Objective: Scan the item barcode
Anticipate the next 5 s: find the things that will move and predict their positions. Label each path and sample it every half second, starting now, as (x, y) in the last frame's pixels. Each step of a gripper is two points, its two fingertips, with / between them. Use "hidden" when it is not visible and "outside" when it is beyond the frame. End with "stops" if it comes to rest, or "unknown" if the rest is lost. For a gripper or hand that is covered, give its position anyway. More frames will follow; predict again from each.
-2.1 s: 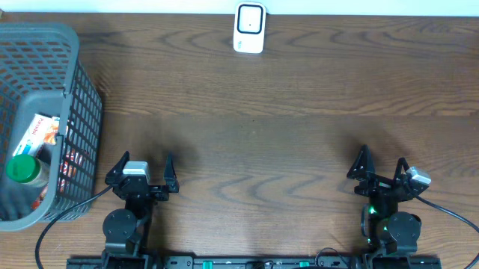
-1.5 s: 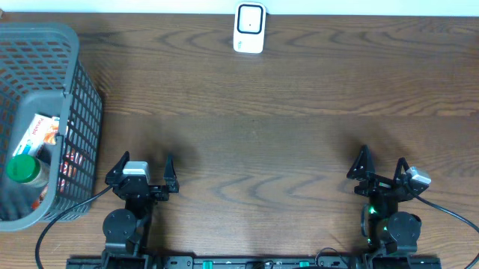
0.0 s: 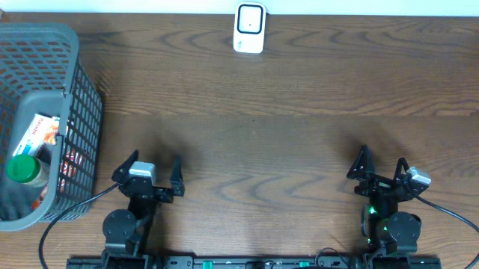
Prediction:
robot's left gripper: (139, 152)/(177, 156) (150, 129)/(191, 149) (166, 108)/(202, 115) outside/(46, 85) outside (4, 190)/(16, 150) (8, 191)/(18, 152) (24, 190)/(36, 156) (29, 186)/(39, 162) (21, 183)/(29, 159) outside/(0, 92)

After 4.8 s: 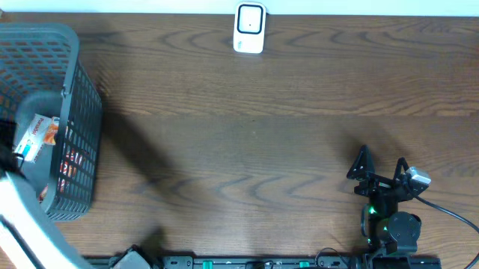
jar with green lid: hidden (132, 81) (180, 114) (205, 132) (209, 136) (212, 140) stops
robot's left gripper: outside (94, 87)/(107, 67) (179, 126)/(205, 121) (206, 138)/(227, 146) (198, 138)/(223, 153) (186, 114)/(225, 119) (184, 127)/(222, 121) (136, 97)/(177, 82) outside/(9, 83) (34, 141)/(51, 107) (54, 149)/(70, 120)

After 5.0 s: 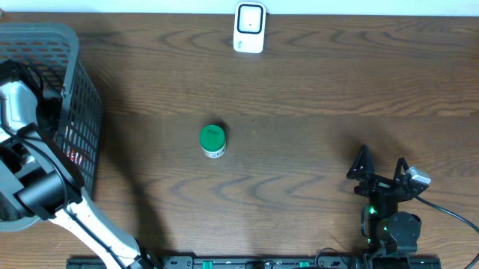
small orange tissue pack: hidden hidden hidden (84, 90) (248, 101) hidden hidden (264, 147) (264, 147) (276, 150) (292, 144)
robot's left gripper: (54, 149)/(70, 120) (58, 143)/(68, 124) (20, 135)/(30, 110) (71, 102)/(88, 79) (230, 107)/(255, 101) (264, 146)/(286, 144) (267, 152)/(280, 120) (245, 117)/(254, 110) (244, 126)/(245, 125) (256, 150)/(257, 150) (281, 153)/(282, 152)

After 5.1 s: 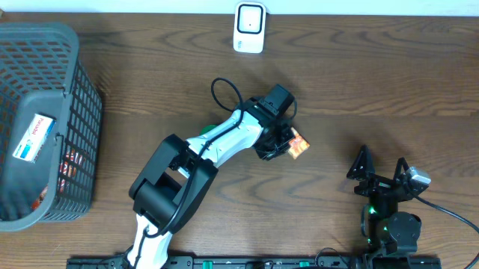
white Panadol box: (34, 137) (34, 137) (34, 137) (34, 137) (34, 137) (33, 138) (32, 139) (47, 117) (67, 90) (114, 74) (247, 104)
robot's left gripper: (286, 150)/(287, 149) (297, 125)/(301, 122) (103, 49)/(137, 25) outside/(16, 92) (28, 128)/(66, 116) (10, 114)/(51, 114) (19, 129)/(52, 128) (34, 128)/(48, 125) (1, 92)/(17, 84) (117, 49)/(135, 50) (250, 94)/(266, 96)

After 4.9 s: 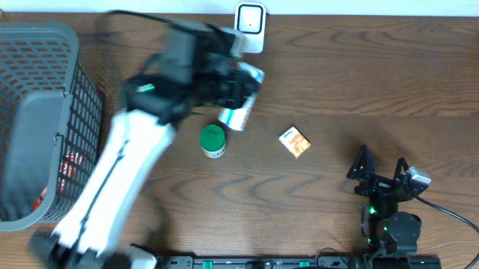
white Panadol box: (242, 96) (268, 132) (269, 139) stops
long red snack bar: (59, 179) (59, 179) (59, 179) hidden (59, 179) (57, 178) (57, 178) (13, 107) (139, 132) (280, 177) (300, 193)
robot's left gripper: (242, 84)/(258, 88) (258, 123)/(272, 116) (246, 109)/(271, 85) (41, 74)/(76, 38) (25, 172)/(26, 130) (78, 191)/(61, 164) (71, 179)/(66, 171) (6, 121)/(0, 114) (139, 74)/(142, 69) (257, 140)/(260, 142) (260, 144)/(269, 151)

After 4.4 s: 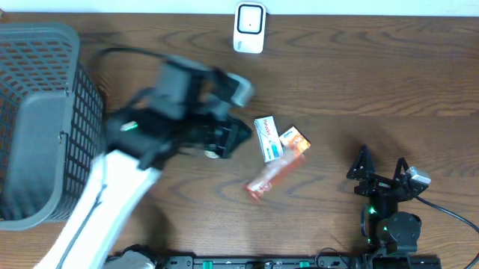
long red snack bar: (275, 174) (296, 190) (317, 205) (335, 219) (335, 219) (335, 219) (333, 219) stops
robot's left gripper: (247, 133)/(252, 136) (261, 146)/(266, 150) (229, 97)/(257, 118) (30, 32)/(93, 22) outside/(25, 37) outside/(31, 35) stops
robot's right gripper: (365, 146)/(399, 157) (365, 146)/(399, 157) (365, 146)/(399, 157) (363, 146)/(397, 156) (341, 165)/(377, 172) (317, 199)/(340, 206) (322, 194)/(352, 208) (330, 215)/(330, 215) (327, 201)/(327, 201) (317, 175)/(321, 178) (333, 226)/(333, 226)

